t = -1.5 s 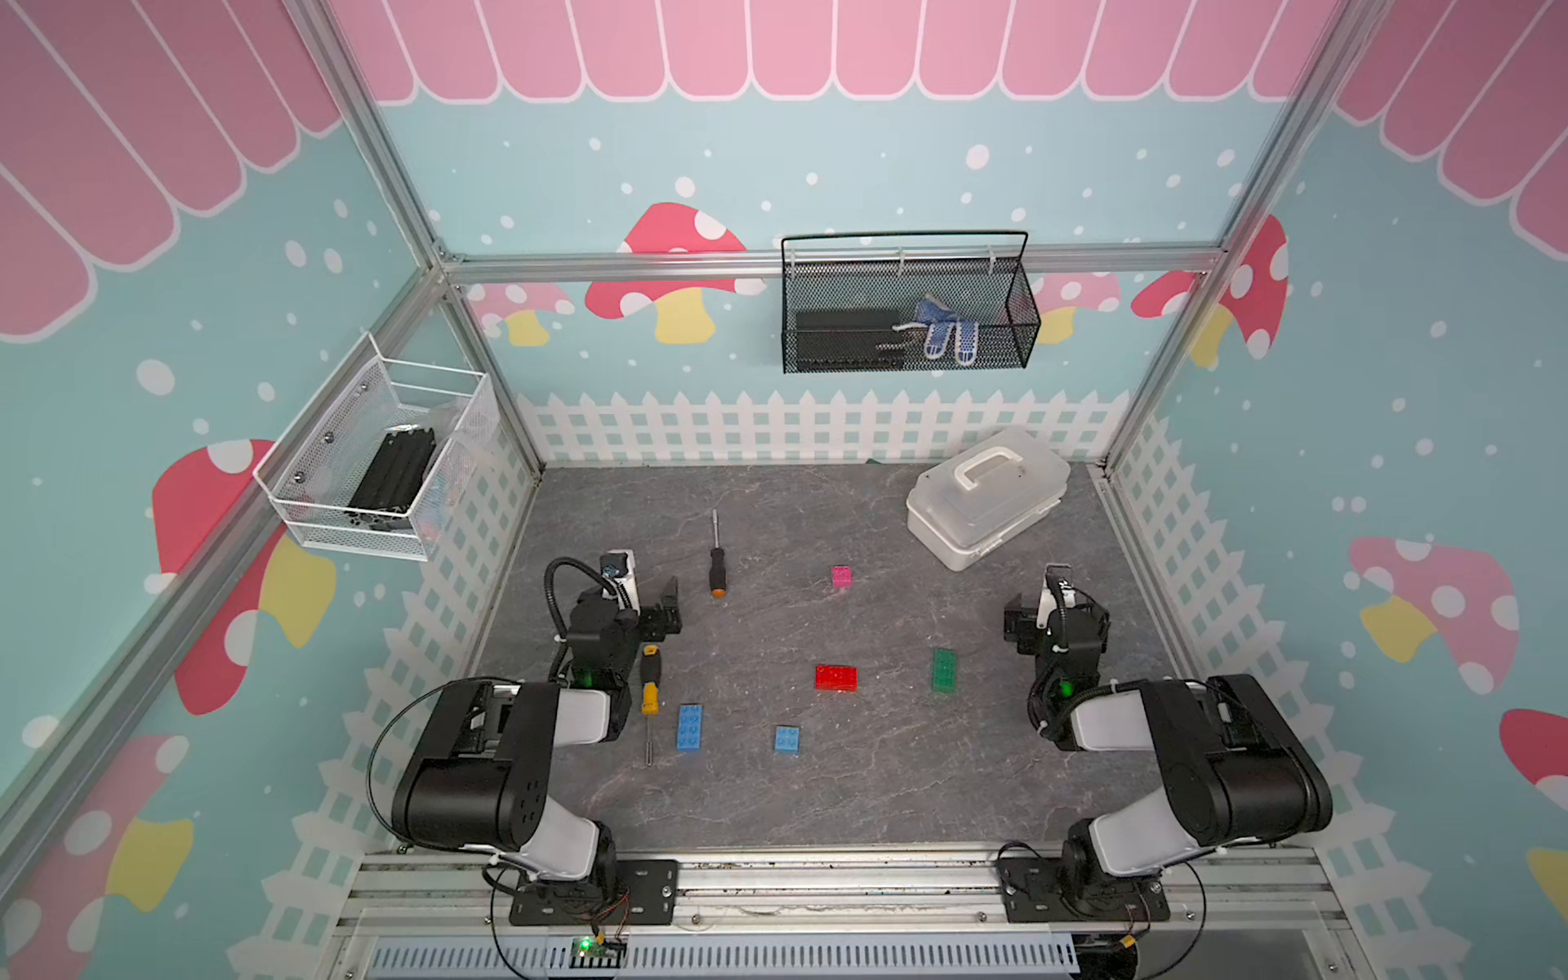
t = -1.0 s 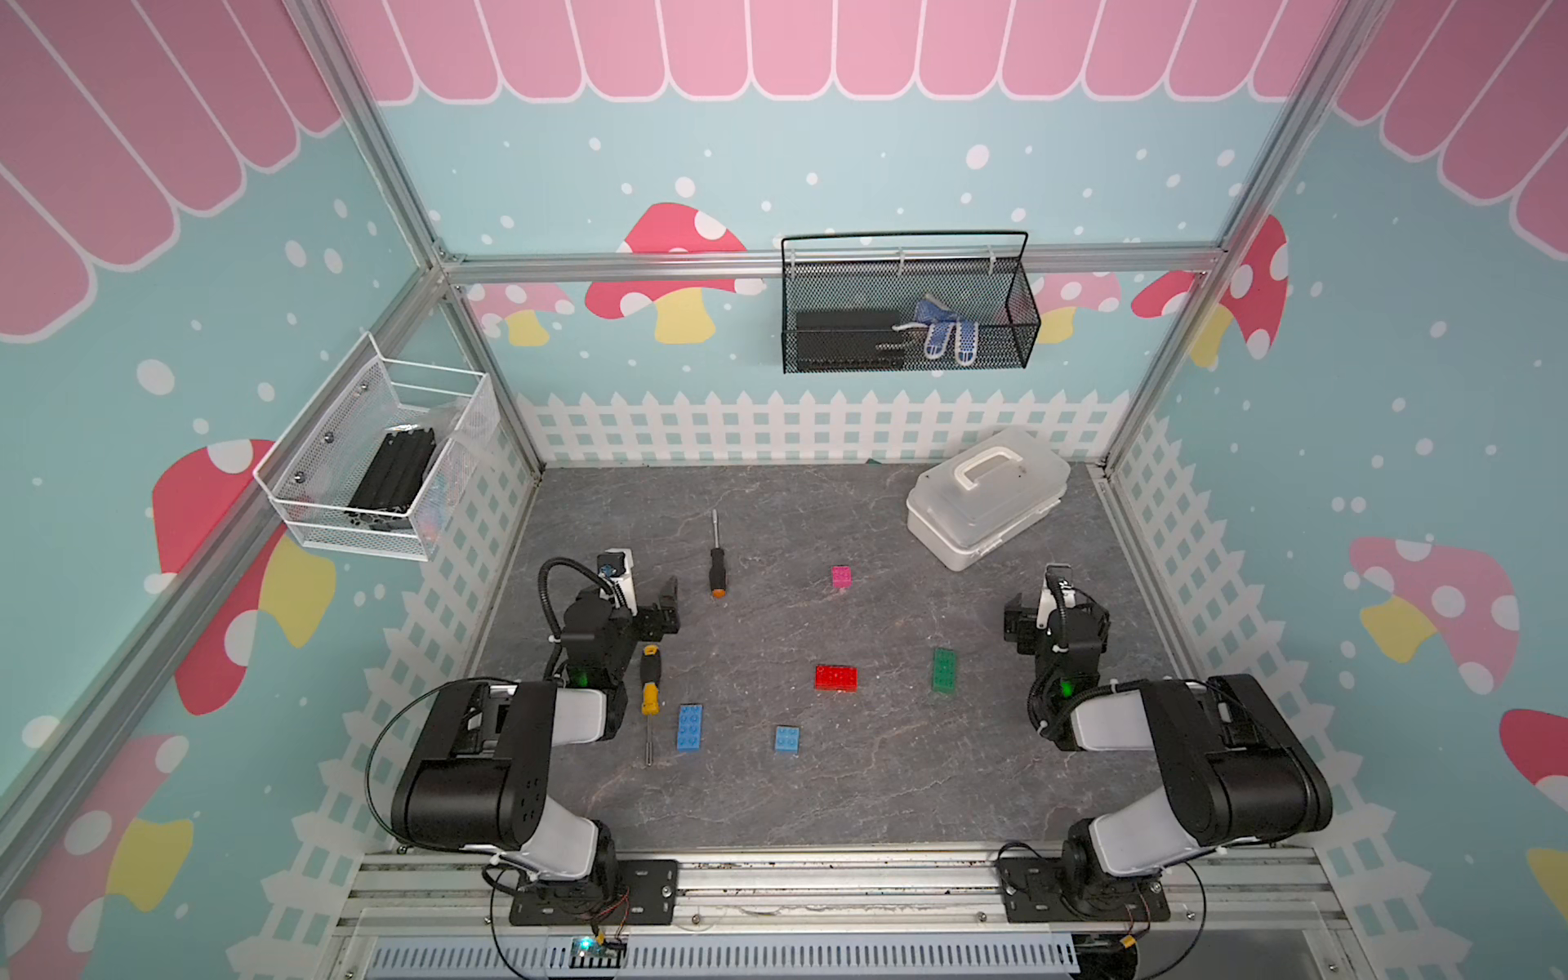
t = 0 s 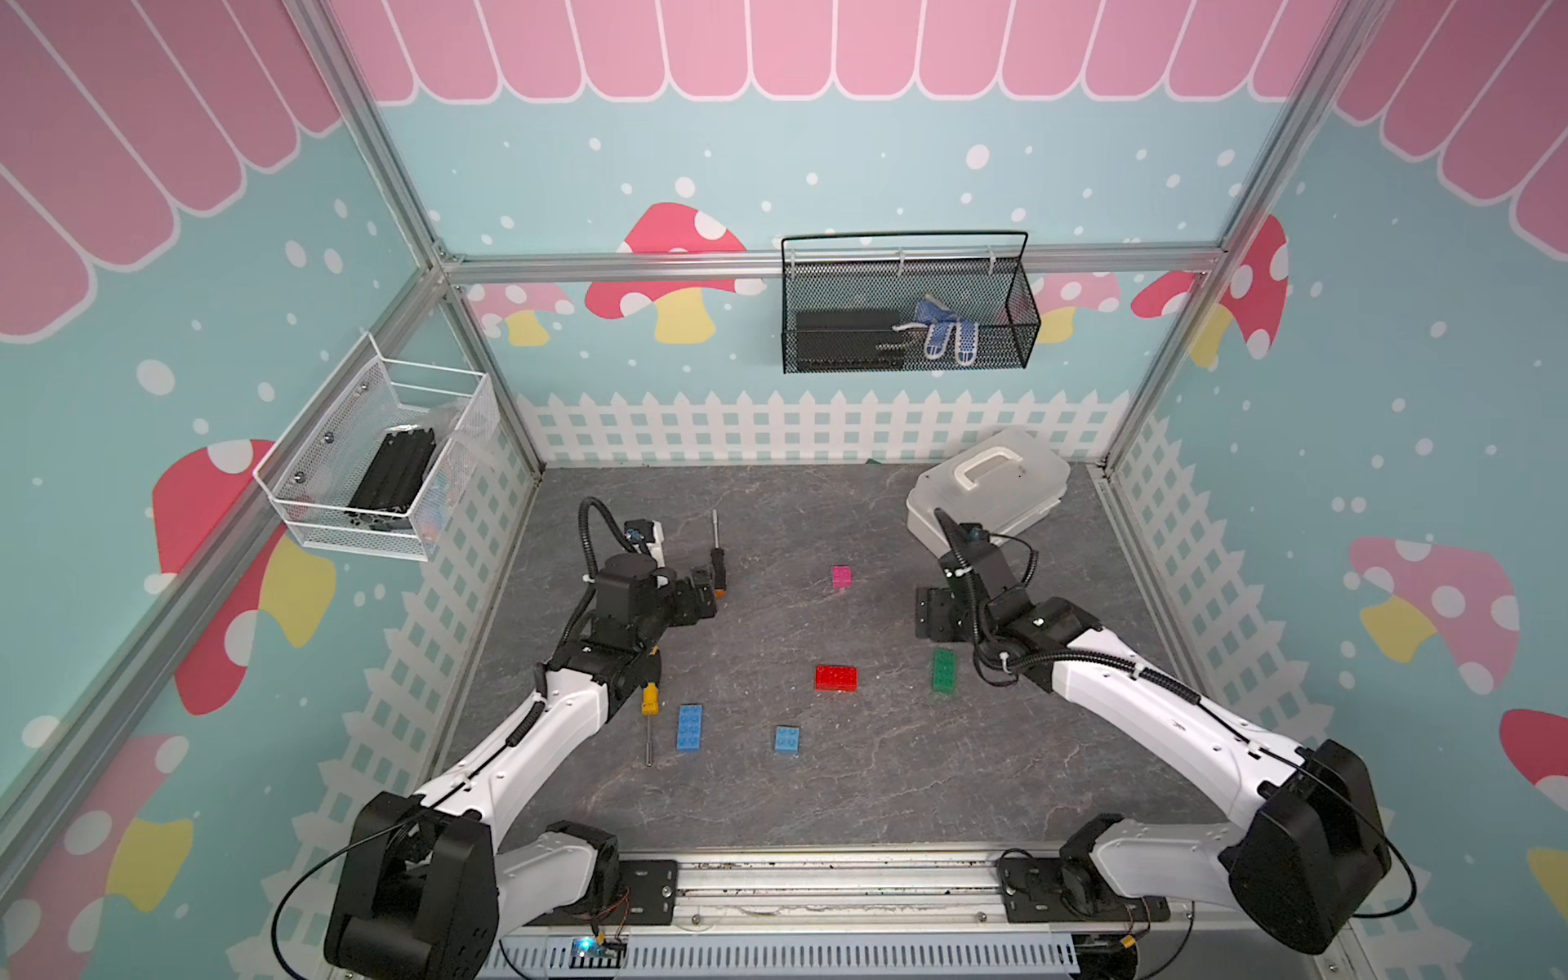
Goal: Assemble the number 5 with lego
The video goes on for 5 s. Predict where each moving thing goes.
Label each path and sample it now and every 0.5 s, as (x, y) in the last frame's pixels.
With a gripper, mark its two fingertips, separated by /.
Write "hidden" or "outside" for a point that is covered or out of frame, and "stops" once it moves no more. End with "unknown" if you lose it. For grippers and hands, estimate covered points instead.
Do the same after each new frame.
left gripper: (649, 573)/(706, 573) (647, 586)/(702, 590) (644, 598)/(697, 606) (642, 610)/(693, 622) (661, 614)/(711, 625) (679, 618)/(729, 627) (698, 622)/(747, 630) (708, 632)/(757, 635) (717, 637)/(766, 639) stops
right gripper: (924, 593)/(975, 593) (871, 642)/(919, 642) (819, 691)/(862, 691) (767, 740)/(806, 740) (789, 715)/(823, 715) (811, 691)/(840, 691) (833, 666)/(858, 666) stops

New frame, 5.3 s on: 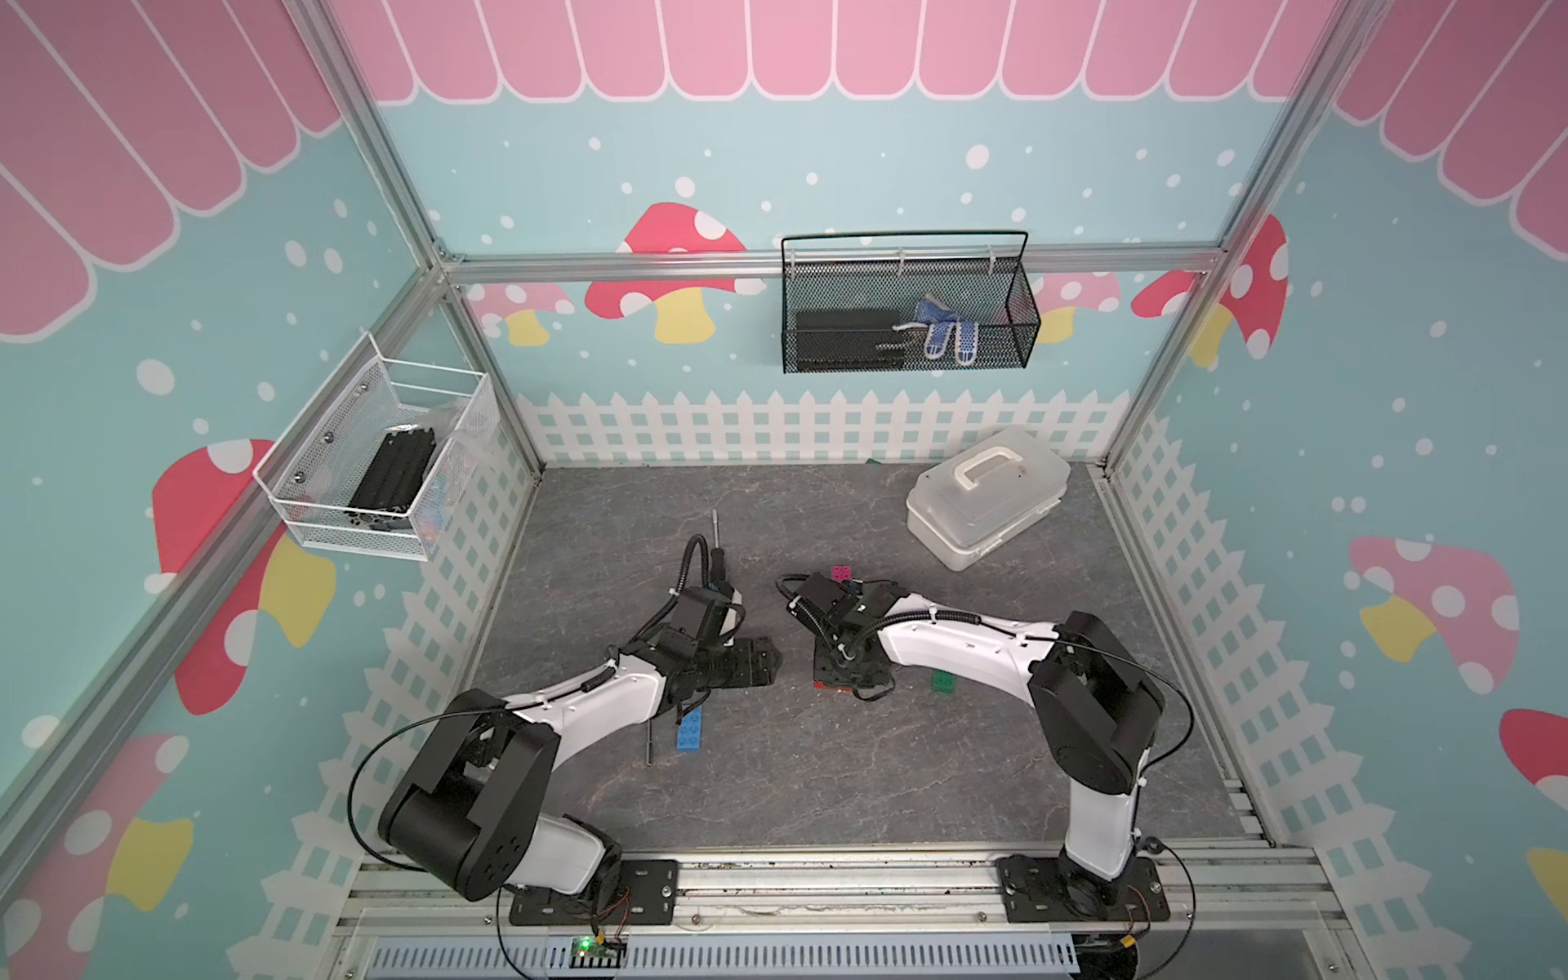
green lego brick: (943, 669) (943, 669) (943, 669) (943, 669) (943, 669) (943, 669) (943, 669) hidden (833, 664) stops
left gripper: (723, 639)/(772, 642) (723, 639)/(772, 642) (723, 639)/(772, 642) (723, 637)/(772, 640) (725, 637)/(774, 639) (728, 639)/(778, 641) (730, 639)/(779, 642) (732, 641)/(781, 646) (701, 665)/(750, 670) stops
right gripper: (831, 671)/(855, 671) (833, 671)/(858, 671) (829, 671)/(855, 671) (826, 669)/(863, 669) (877, 647)/(924, 649) (916, 655)/(961, 656) (925, 665)/(965, 665) (928, 668)/(957, 668) (856, 673)/(865, 653) (838, 674)/(843, 649) (836, 674)/(841, 649)

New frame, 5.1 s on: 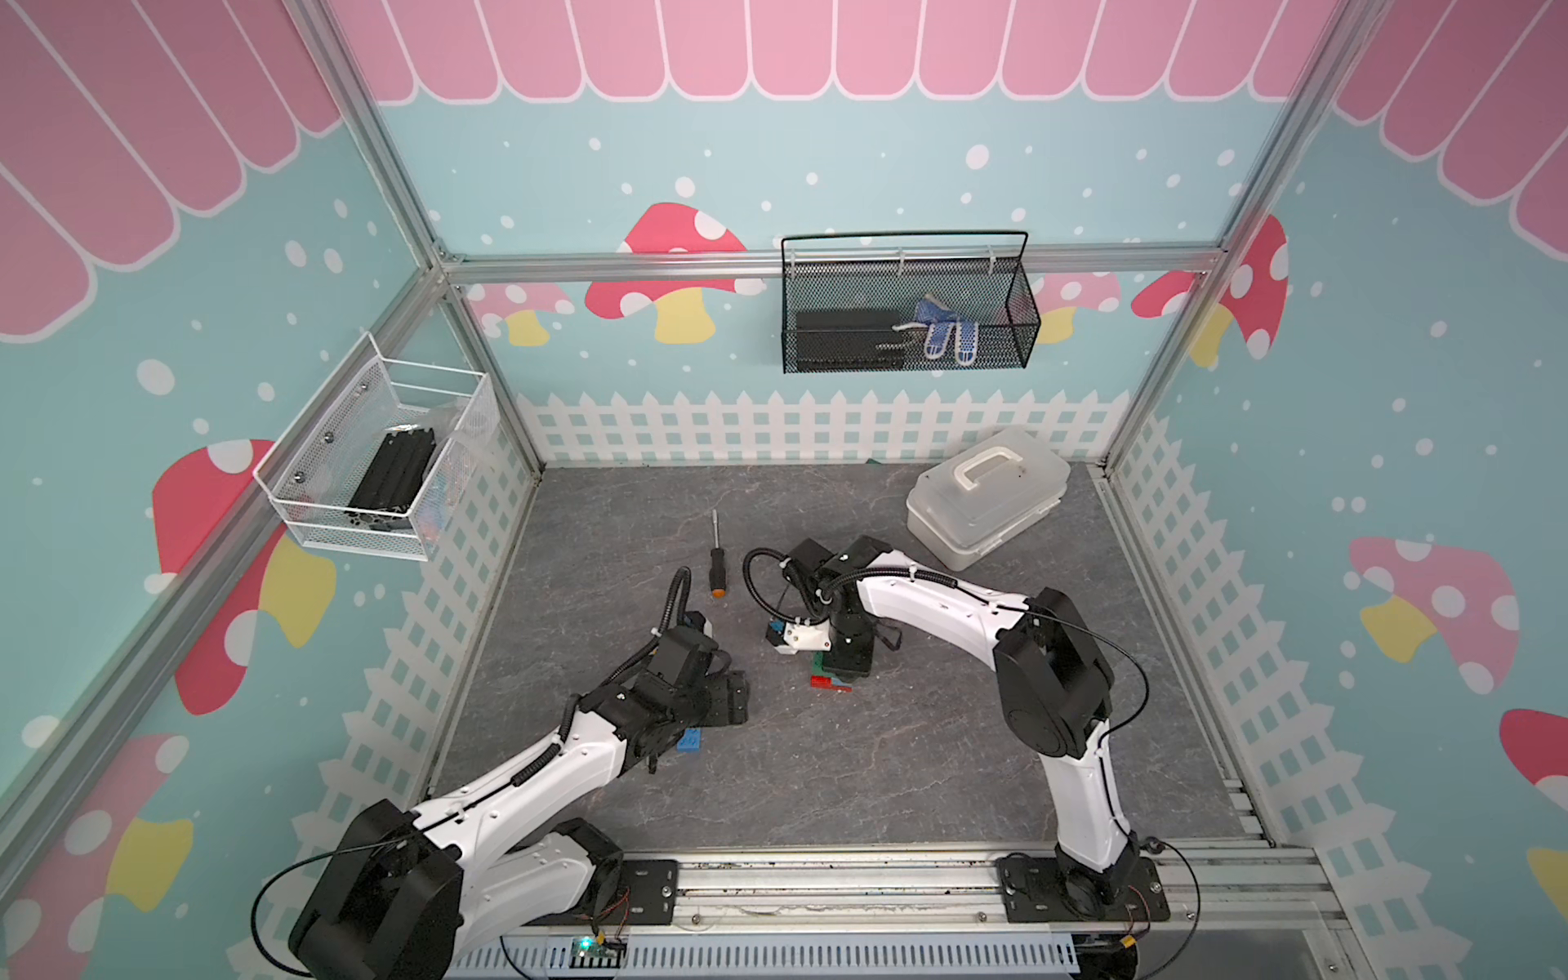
left gripper: (693, 671)/(742, 676) (693, 671)/(742, 676) (693, 671)/(742, 676) (692, 671)/(741, 675) (691, 671)/(740, 674) (691, 671)/(740, 674) (691, 671)/(740, 674) (686, 662)/(738, 667) (686, 654)/(735, 659) (715, 610)/(764, 615) (760, 573)/(807, 580)
right gripper: (835, 674)/(840, 649) (835, 675)/(840, 651) (835, 676)/(840, 652) (831, 676)/(836, 652) (828, 677)/(833, 652) (826, 684)/(833, 654) (823, 684)/(833, 652) (842, 679)/(858, 643) (865, 666)/(887, 632) (889, 644)/(926, 622) (899, 644)/(940, 626)

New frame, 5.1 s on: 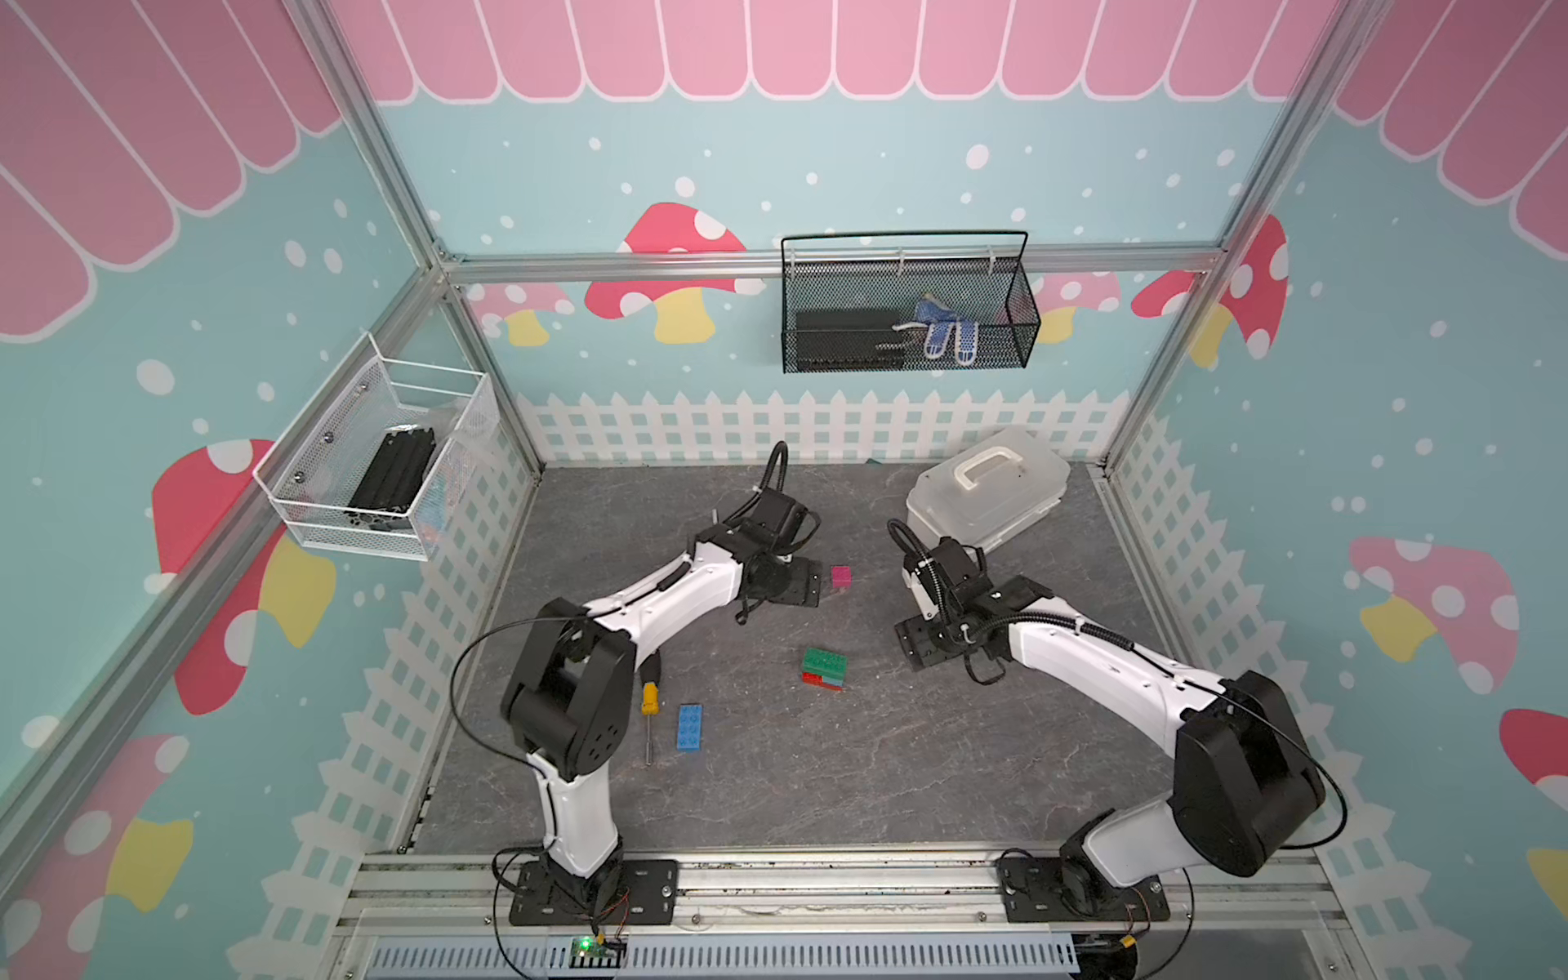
left gripper: (772, 563)/(818, 571) (796, 565)/(840, 572) (825, 569)/(861, 576) (829, 573)/(856, 578) (830, 573)/(853, 578) (826, 570)/(848, 575) (819, 566)/(841, 571) (811, 574)/(833, 579) (802, 597)/(824, 602) (792, 620)/(814, 625) (795, 632)/(817, 637)
right gripper: (902, 644)/(943, 627) (916, 644)/(959, 629) (936, 645)/(980, 633) (939, 648)/(983, 636) (940, 651)/(984, 639) (933, 658)/(969, 643) (920, 667)/(946, 649) (905, 672)/(923, 653) (887, 673)/(901, 654) (868, 673)/(880, 656) (854, 672)/(862, 655)

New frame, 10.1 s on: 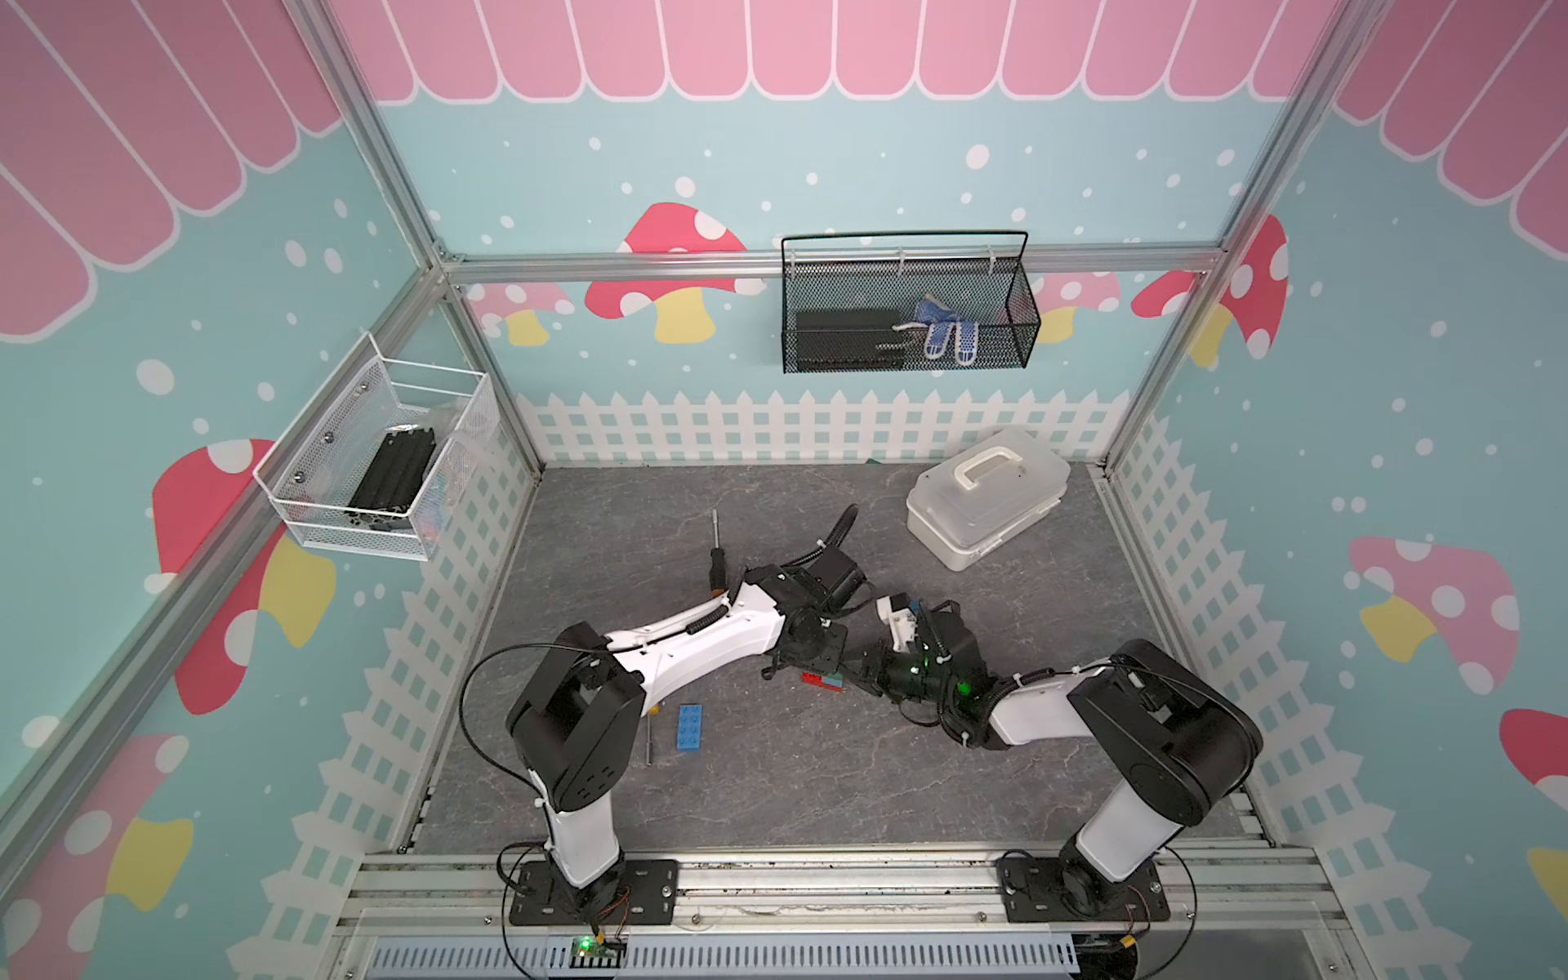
left gripper: (806, 657)/(828, 661) (806, 657)/(828, 661) (806, 657)/(828, 661) (807, 658)/(829, 663) (805, 661)/(827, 666) (788, 646)/(810, 650) (725, 652)/(747, 654) (689, 671)/(710, 674) stops
right gripper: (838, 676)/(845, 659) (838, 676)/(845, 659) (839, 676)/(846, 658) (845, 673)/(853, 654) (856, 668)/(864, 651) (861, 661)/(870, 646) (823, 649)/(848, 630) (804, 676)/(818, 647) (804, 671)/(813, 647) (840, 658)/(849, 636) (858, 674)/(862, 649)

